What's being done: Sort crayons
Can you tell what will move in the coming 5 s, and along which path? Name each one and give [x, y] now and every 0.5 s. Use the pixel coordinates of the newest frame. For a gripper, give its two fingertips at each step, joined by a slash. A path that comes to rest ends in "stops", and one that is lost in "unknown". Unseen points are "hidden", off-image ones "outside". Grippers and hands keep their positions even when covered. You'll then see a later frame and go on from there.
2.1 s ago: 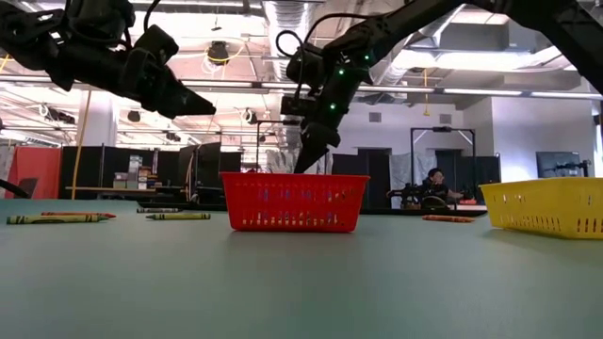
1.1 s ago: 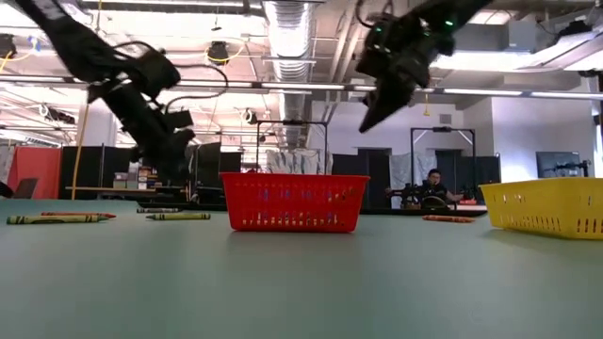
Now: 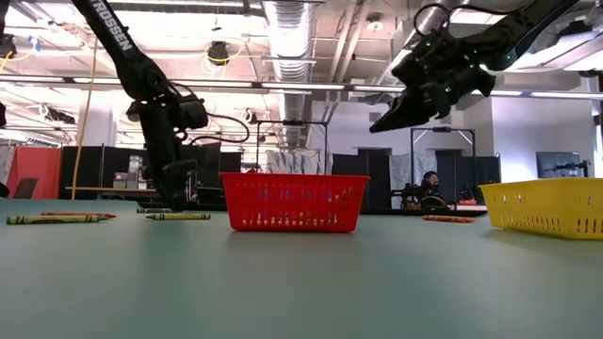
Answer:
green crayon: [178, 217] [178, 217] [178, 217] [178, 217] [179, 217] [180, 217] [194, 200] [227, 162] [267, 117] hidden hidden
robot's left gripper: [177, 210]/[181, 211] [175, 216]/[176, 215] [183, 213]/[183, 213] [193, 199]/[193, 199] [201, 186]/[201, 186] [193, 220]/[195, 223] [201, 222]/[201, 223] [260, 145]/[260, 144] [298, 118]/[297, 115] [243, 119]/[239, 109] [45, 156]/[36, 146]
robot's right gripper: [372, 130]/[370, 131] [381, 118]/[382, 122] [376, 107]/[377, 109] [362, 100]/[362, 106] [359, 96]/[358, 102] [362, 98]/[360, 104] [363, 95]/[360, 101] [364, 92]/[360, 98] [355, 111]/[352, 117] stops

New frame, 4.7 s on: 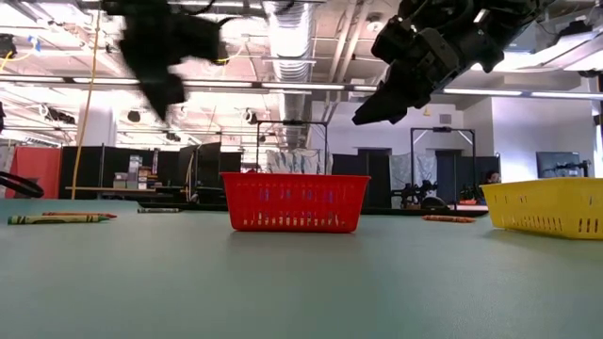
orange crayon: hidden hidden hidden hidden hidden hidden hidden hidden [358, 8] [382, 5] [387, 18]
robot's left gripper: [159, 128]/[154, 116] outside [23, 181]/[11, 172] [95, 168]/[85, 156] outside outside outside [164, 143]/[163, 143] outside outside outside
robot's right gripper: [357, 115]/[354, 120] [357, 113]/[354, 118] [466, 139]/[458, 147] outside outside outside outside outside [515, 29]/[494, 40] outside outside/[358, 14]

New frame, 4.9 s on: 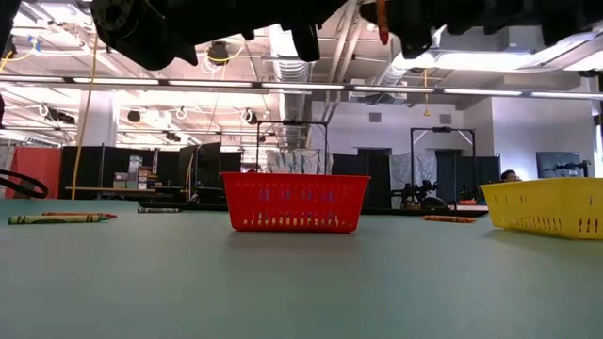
orange crayon: [382, 9] [409, 51] [488, 123] hidden hidden hidden hidden hidden hidden hidden hidden
black crayon: hidden hidden hidden hidden hidden hidden hidden hidden hidden [584, 242] [571, 239]
robot's left gripper: outside [382, 10]/[383, 5] [311, 95]/[318, 84] [292, 106]/[297, 96] [280, 119]/[285, 112] [280, 116]/[283, 110] [280, 116]/[285, 108] [280, 116]/[285, 108] [276, 122]/[281, 116] [269, 129]/[274, 124] [262, 137]/[266, 133]
robot's right gripper: outside/[363, 10] [366, 23]/[365, 25] [464, 120]/[464, 120] [524, 180]/[527, 181] [528, 148]/[529, 152] outside outside outside outside [576, 143]/[577, 144] [562, 145]/[564, 146]

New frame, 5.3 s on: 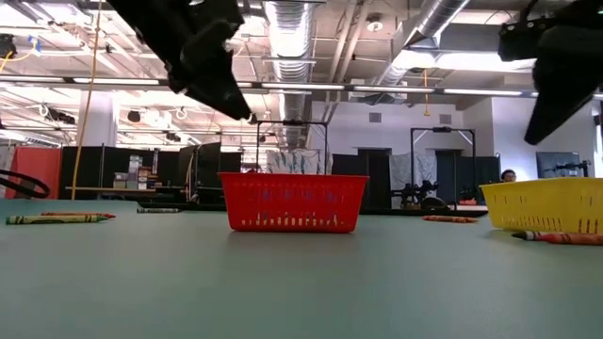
orange crayon: [78, 215] [78, 215] [78, 215] [78, 215] [78, 215] [120, 190] [223, 128] [305, 71] [334, 57] [334, 62] [377, 98]
robot's left gripper: [244, 115]/[251, 114] [188, 171]/[195, 174] [155, 191]/[162, 190] [101, 189]/[96, 192] [91, 203]/[87, 205] [72, 222]/[68, 224] [184, 174]/[183, 174] [327, 31]/[327, 31] [336, 56]/[336, 55] [336, 62]/[336, 61] [318, 107]/[320, 104]
robot's right gripper: [529, 141]/[530, 143] [471, 142]/[472, 141] [433, 157]/[436, 158] [415, 146]/[417, 147] [413, 144]/[415, 146] [414, 144]/[415, 146] [416, 147]/[418, 148] [369, 101]/[366, 106] [339, 88]/[335, 95] [334, 79]/[331, 86] [383, 111]/[383, 111]

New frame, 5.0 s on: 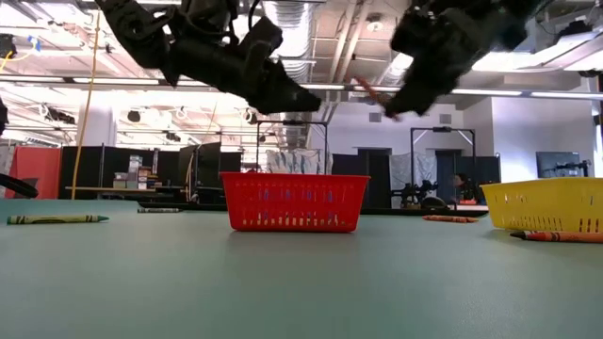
orange crayon: [377, 98] [492, 141] [561, 168] hidden hidden hidden hidden hidden hidden hidden hidden
orange crayon: [449, 218] [449, 218] [449, 218] [449, 218] [449, 218] [446, 218] [442, 216] [461, 156] [556, 148] hidden hidden
robot's left gripper: [318, 107]/[320, 104] [294, 120]/[296, 119] [292, 124]/[294, 123] [292, 126]/[293, 124] [281, 141]/[282, 139] [282, 141]/[282, 139] [281, 141]/[281, 139] [280, 143]/[280, 141] [285, 136]/[284, 137] stops
robot's right gripper: [383, 111]/[383, 111] [555, 158]/[555, 158] [590, 172]/[595, 173] [485, 144]/[489, 145] [443, 206]/[447, 206] [442, 219]/[446, 218] [446, 227]/[446, 227] [452, 158]/[452, 159] [557, 148]/[558, 148] [573, 170]/[581, 171] [511, 158]/[519, 160]

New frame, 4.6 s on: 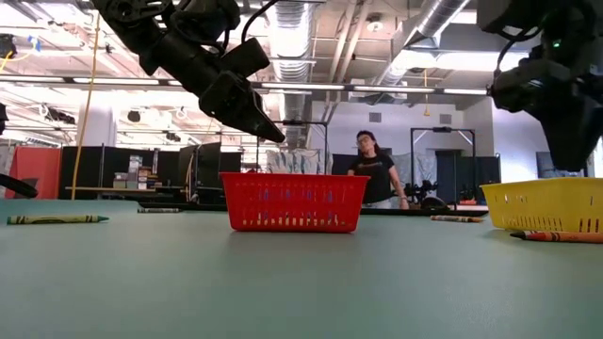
green crayon: hidden hidden hidden [451, 211] [404, 176] [357, 140] [316, 123] [306, 157] hidden hidden hidden
robot's left gripper: [284, 139]/[281, 139] [284, 138]/[282, 139] [282, 140]/[281, 139] [279, 143]/[279, 143] [276, 146]/[276, 146] [244, 124]/[245, 124] [178, 158]/[180, 150] [52, 159]/[36, 140] outside outside outside
robot's right gripper: [568, 169]/[577, 170] [497, 162]/[504, 164] [465, 203]/[470, 203] [465, 225]/[469, 224] [459, 211]/[459, 211] [382, 125]/[382, 125] [322, 132]/[322, 133] [318, 165]/[317, 165] [325, 159]/[323, 160] stops

